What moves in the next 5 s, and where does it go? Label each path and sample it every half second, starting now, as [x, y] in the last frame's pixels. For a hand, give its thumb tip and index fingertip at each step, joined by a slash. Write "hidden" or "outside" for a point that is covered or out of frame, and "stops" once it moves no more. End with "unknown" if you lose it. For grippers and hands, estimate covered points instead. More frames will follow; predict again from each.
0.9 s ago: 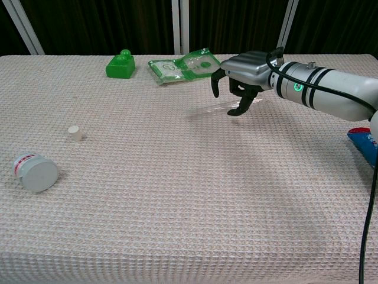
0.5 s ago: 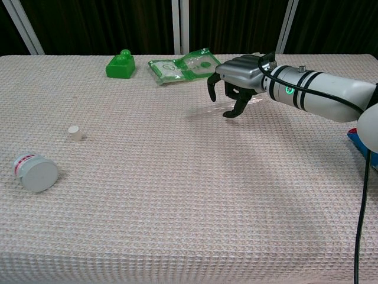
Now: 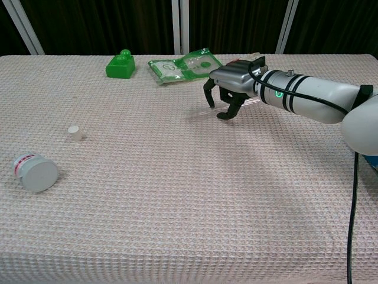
clear glass test tube: [226, 107] [226, 106] [237, 75] [289, 30] [305, 32] [302, 37] [302, 41] [303, 45] [287, 50] [211, 45] [159, 49]
small white stopper: [75, 133] [75, 133] [75, 133] [75, 133] [75, 133] [75, 133] [75, 133] [75, 131] [67, 87] hidden hidden
left robot hand: outside outside outside [3, 94]/[27, 76] [67, 125]/[83, 113] [70, 134]/[81, 124] [72, 135]/[81, 126] [72, 133]/[80, 125] [61, 88]/[70, 80] outside outside
right robot hand: [219, 115]/[213, 106] [218, 113]/[214, 105] [234, 79]/[231, 69] [286, 33]/[289, 22] [302, 34]/[305, 25] [298, 41]/[301, 29] [299, 45]/[301, 32] [300, 49]/[302, 34] [285, 55]/[288, 40] [209, 43]/[211, 35] [156, 47]/[159, 37]

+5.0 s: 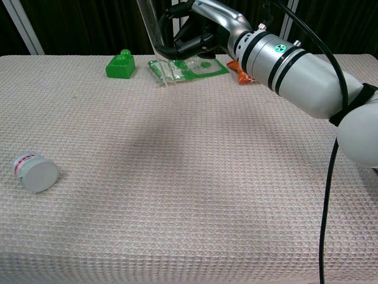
clear glass test tube: [159, 49] [154, 47] [152, 47] [153, 47] [153, 46] [154, 44] [157, 43] [181, 59] [201, 81] [207, 102] [211, 112]
small white stopper: hidden hidden hidden hidden [132, 0] [134, 0] [136, 0] [150, 34] [162, 71] [166, 102] [170, 118]
right robot hand: [156, 47]/[159, 37] [152, 46]/[155, 36] [150, 46]/[153, 35] [150, 45]/[153, 35] [150, 44]/[153, 34] [150, 42]/[154, 32] [154, 41]/[157, 30] [178, 61]/[177, 51] [196, 85]/[192, 76] [199, 107]/[196, 98] [207, 113]/[201, 100]

